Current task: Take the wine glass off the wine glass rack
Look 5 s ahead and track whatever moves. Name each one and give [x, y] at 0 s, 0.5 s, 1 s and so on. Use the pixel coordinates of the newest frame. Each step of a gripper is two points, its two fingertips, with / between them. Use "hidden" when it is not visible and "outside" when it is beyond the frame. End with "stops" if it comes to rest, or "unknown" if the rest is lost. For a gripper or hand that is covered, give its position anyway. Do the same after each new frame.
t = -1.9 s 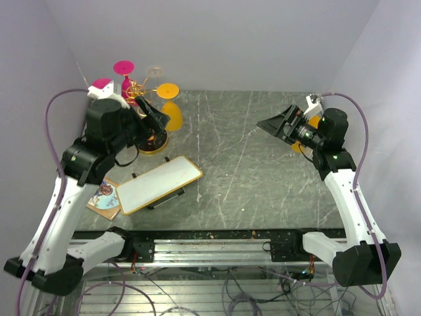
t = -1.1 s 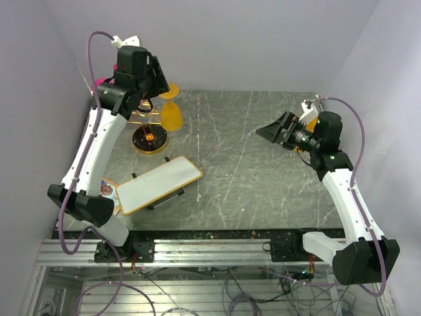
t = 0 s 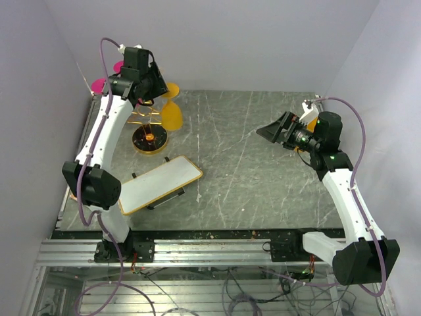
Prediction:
yellow wine glass: [170, 109] [170, 109] [162, 113] [156, 111] [153, 112] [151, 112] [153, 113] [157, 114] [161, 116] [190, 121] [213, 125]
robot's left gripper: [156, 95]/[168, 90] [158, 93]/[166, 89] [154, 91]/[160, 88] [154, 88]/[157, 87] [153, 88]/[154, 87] [151, 86]/[152, 86] [142, 86]/[142, 86] [144, 85]/[144, 85] [149, 92]/[149, 92] [175, 101]/[175, 101] [189, 109]/[189, 109]
robot's right gripper: [258, 131]/[271, 136] [258, 131]/[271, 136] [258, 131]/[271, 136] [258, 131]/[271, 136] [258, 131]/[271, 137] [258, 130]/[272, 137] [258, 131]/[272, 137] [258, 131]/[272, 137] [256, 132]/[269, 136] [253, 136]/[260, 137] [243, 140]/[241, 135]

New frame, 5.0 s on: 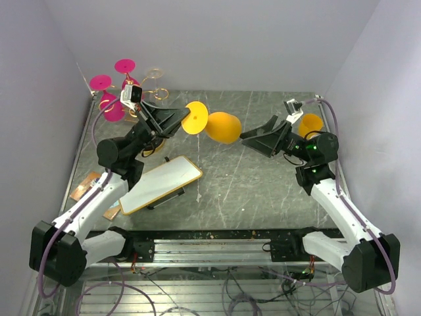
yellow wine glass: [213, 124] [216, 126] [227, 129] [241, 119] [267, 123] [288, 167] [309, 174] [314, 181] [318, 178] [317, 174] [316, 173]
robot's left gripper: [189, 109]/[189, 109] [185, 114]/[185, 114] [190, 116]/[190, 116] [199, 122]/[182, 125] [197, 139]/[195, 139] [191, 155]/[195, 154] [166, 145]/[178, 148] [157, 148]/[171, 151] [151, 149]/[166, 151] [153, 149]/[168, 149] [158, 147]/[172, 146]
robot's right gripper: [243, 140]/[241, 134] [251, 133]/[238, 127] [254, 130]/[252, 128] [267, 127]/[266, 127] [290, 105]/[290, 105] [289, 159]/[290, 160] [310, 161]/[311, 162] [315, 168]/[316, 169] [319, 165]/[319, 166] [317, 161]/[320, 167] [316, 148]/[327, 171]

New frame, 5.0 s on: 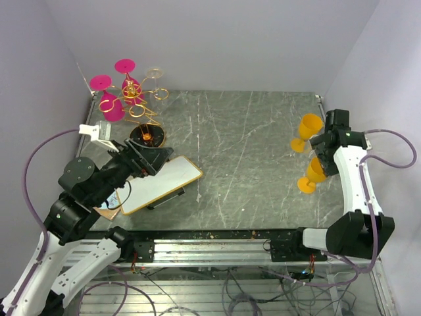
pink wine glass: [108, 99] [108, 99] [108, 99] [108, 99] [108, 99] [108, 99] [108, 99] [108, 99] [105, 100] [101, 101] [98, 99]
robot's left gripper: [157, 148]/[171, 147] [169, 147]/[183, 143] [184, 128]/[200, 123] [150, 86]/[165, 77] [87, 86]/[101, 69] [81, 97]/[91, 79] [90, 93]/[99, 78] [93, 92]/[99, 82] [94, 87]/[97, 83] [94, 84]/[95, 81] [96, 81]/[96, 79]
robot's right gripper: [316, 150]/[326, 172] [311, 132]/[328, 152] [273, 137]/[297, 139] [258, 151]/[277, 144] [258, 156]/[276, 147] [259, 159]/[277, 149] stops

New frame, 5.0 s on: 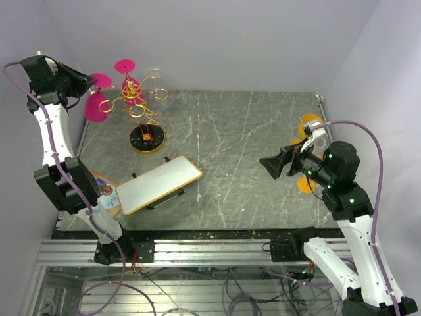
pink wine glass: [97, 99] [99, 95] [105, 92] [106, 93] [112, 93] [107, 86] [81, 87] [80, 57] [140, 72] [201, 113] [232, 135]
robot's left gripper: [96, 80]/[96, 79] [99, 76]/[99, 76] [106, 74]/[106, 74] [107, 75]/[107, 75] [112, 75]/[112, 75] [109, 68]/[109, 68] [82, 66]/[82, 66] [69, 42]/[69, 42] [128, 68]/[128, 68] [175, 110]/[175, 110] [204, 131]/[204, 131]
robot's right gripper: [261, 159]/[280, 149] [261, 159]/[280, 148] [261, 158]/[280, 148] [261, 159]/[280, 148] [261, 159]/[280, 148] [261, 158]/[280, 148] [261, 158]/[280, 148] [257, 158]/[274, 149] [247, 143]/[258, 139] [248, 133]/[247, 131] [267, 145]/[253, 132]

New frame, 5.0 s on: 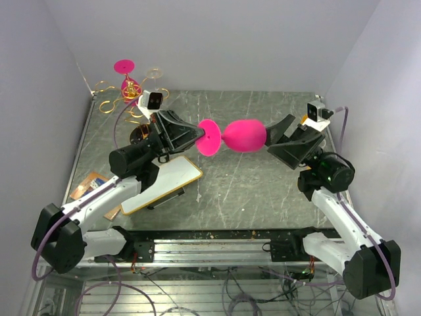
pink wine glass: [234, 136] [244, 140] [260, 136] [283, 130] [286, 155] [290, 159] [291, 155] stops
robot's left gripper: [205, 131]/[205, 131] [213, 133]/[213, 133] [216, 136]/[197, 142] [213, 145]/[202, 147] [211, 147]/[206, 148] [206, 147]/[204, 148] [201, 146]/[201, 149] [193, 145]/[195, 148] [193, 146]/[197, 149] [189, 145]/[197, 146] [176, 119]/[196, 117]
robot's right gripper: [268, 146]/[254, 132] [266, 140]/[260, 138] [271, 147]/[270, 146] [301, 117]/[301, 118] [283, 151]/[284, 152] [282, 156]/[282, 157] [287, 142]/[288, 142] [285, 143]/[285, 143] [283, 142]/[288, 146] [286, 130]/[302, 146] [286, 133]/[305, 149]

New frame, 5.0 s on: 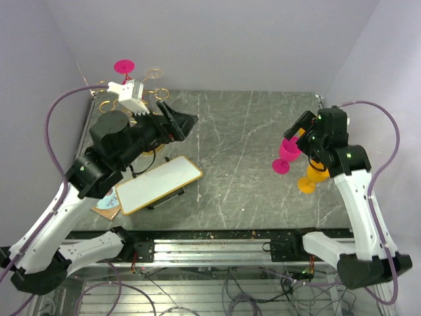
pink wine glass: [130, 84] [130, 84] [130, 84] [130, 84] [130, 84] [125, 84] [122, 83] [120, 81] [120, 79] [127, 83] [132, 78]
robot's left gripper: [176, 118]/[196, 117] [152, 81]/[177, 75] [110, 60]/[130, 51] [108, 67]/[124, 59] [115, 71]/[127, 64] [119, 69]/[124, 66] [119, 66]/[123, 64] [125, 64]/[126, 64] [127, 63]/[127, 63] [131, 66]/[131, 66] [135, 60]/[135, 60]
robot's right gripper: [286, 133]/[305, 148] [275, 146]/[295, 150] [271, 156]/[292, 153] stops

